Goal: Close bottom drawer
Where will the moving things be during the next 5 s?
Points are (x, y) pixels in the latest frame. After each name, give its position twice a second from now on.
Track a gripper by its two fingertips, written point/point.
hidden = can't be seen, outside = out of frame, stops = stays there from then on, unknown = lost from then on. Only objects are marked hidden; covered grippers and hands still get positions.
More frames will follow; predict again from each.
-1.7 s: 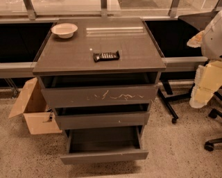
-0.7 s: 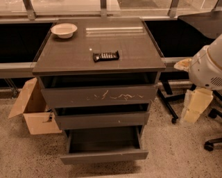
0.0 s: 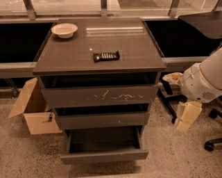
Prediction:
robot gripper: (163, 78)/(179, 132) (153, 89)/(169, 139) (144, 99)/(160, 145) (136, 110)/(152, 151) (130, 119)/(146, 157) (126, 127)/(141, 163) (123, 131)/(138, 166) (121, 135)/(134, 169) (118, 142)/(129, 170) (116, 150)/(124, 171) (114, 157)/(119, 172)

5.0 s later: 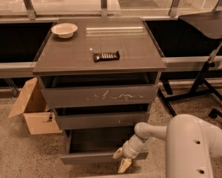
grey drawer: (104, 145) (104, 145) (104, 145) (104, 145) (104, 145) (104, 144) (104, 144) (104, 144) (104, 143) (104, 142) (104, 141)
robot gripper: (114, 157)/(119, 172) (114, 161)/(118, 171) (115, 165)/(117, 170) (115, 167)/(117, 169) (116, 166)/(118, 168) (118, 164)/(119, 166) (119, 163)/(121, 165) (121, 160)/(123, 163) (123, 157)/(125, 160) (124, 155)/(126, 158) (125, 153)/(127, 156)

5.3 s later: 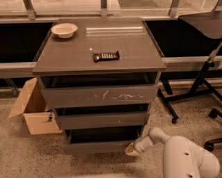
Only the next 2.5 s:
grey drawer: (104, 140) (104, 139) (104, 137) stops
robot gripper: (126, 152)/(127, 154) (126, 146)/(129, 158) (127, 141)/(131, 161) (129, 137)/(134, 163) (132, 136)/(137, 163) (134, 136)/(139, 163)

